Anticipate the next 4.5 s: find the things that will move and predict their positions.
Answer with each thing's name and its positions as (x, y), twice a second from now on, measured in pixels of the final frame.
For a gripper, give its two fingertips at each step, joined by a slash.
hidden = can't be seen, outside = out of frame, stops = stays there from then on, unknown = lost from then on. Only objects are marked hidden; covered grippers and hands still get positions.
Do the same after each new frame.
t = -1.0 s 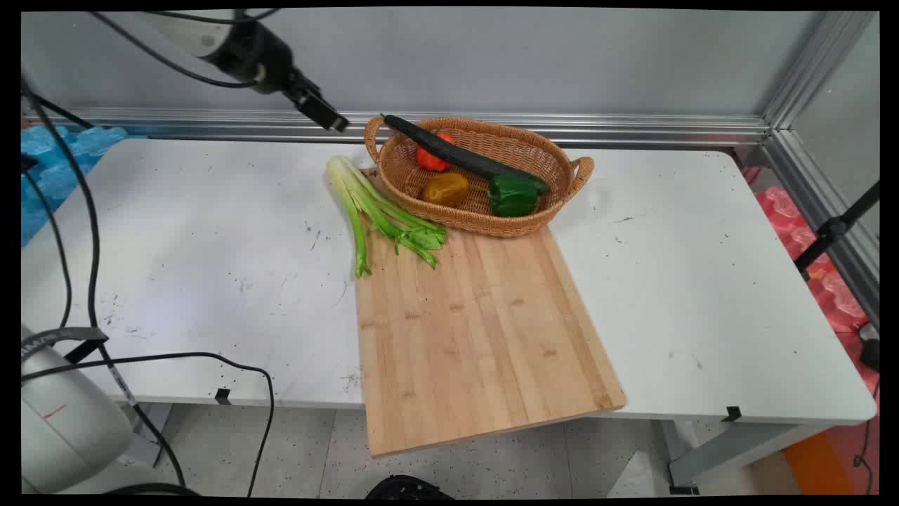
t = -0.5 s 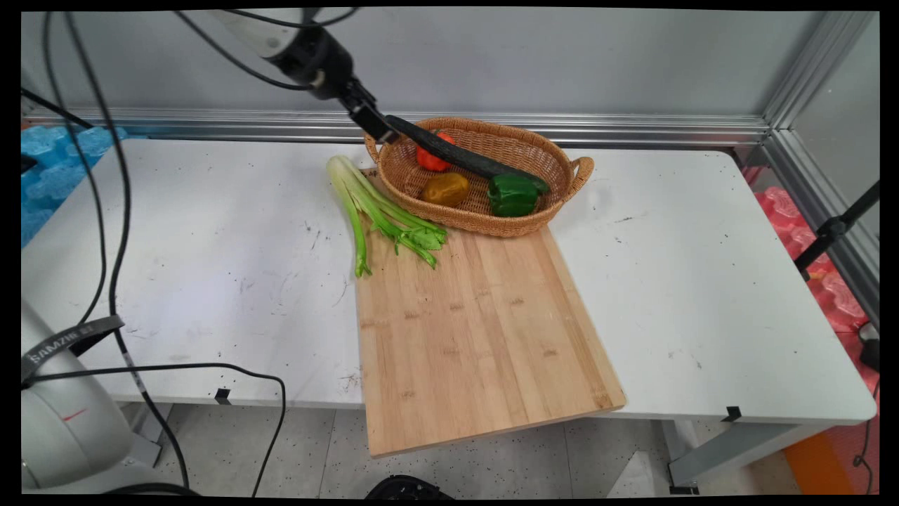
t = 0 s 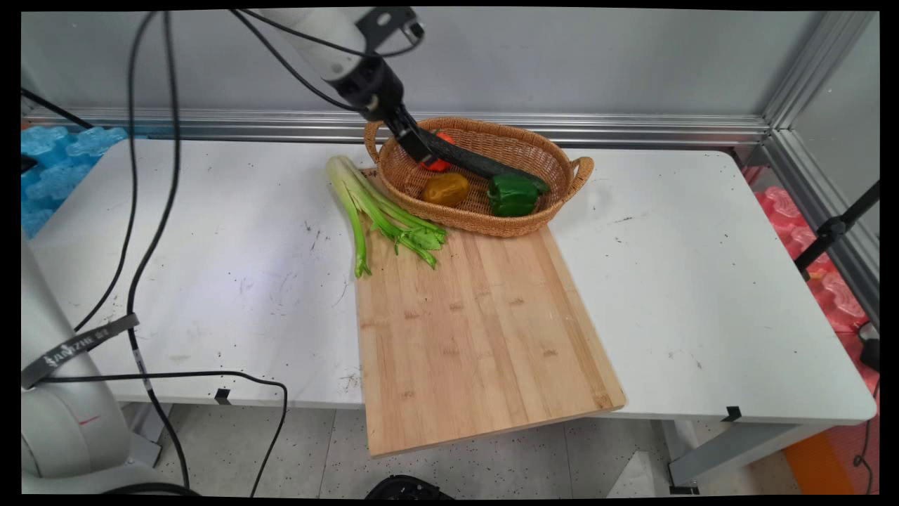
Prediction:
yellow-brown potato: (445, 190) (445, 190) (445, 182) (444, 174) (444, 166) (447, 148) (468, 169) (497, 222) (526, 276) (545, 312)
black robot gripper: (426, 163)/(433, 153) (447, 184)/(442, 168) (449, 182)/(442, 164) (451, 179)/(442, 159) (452, 176)/(441, 155) (456, 158)/(443, 133) (472, 183)/(465, 153) (501, 239)/(497, 205) (530, 295)/(528, 258) (549, 332)/(549, 292)

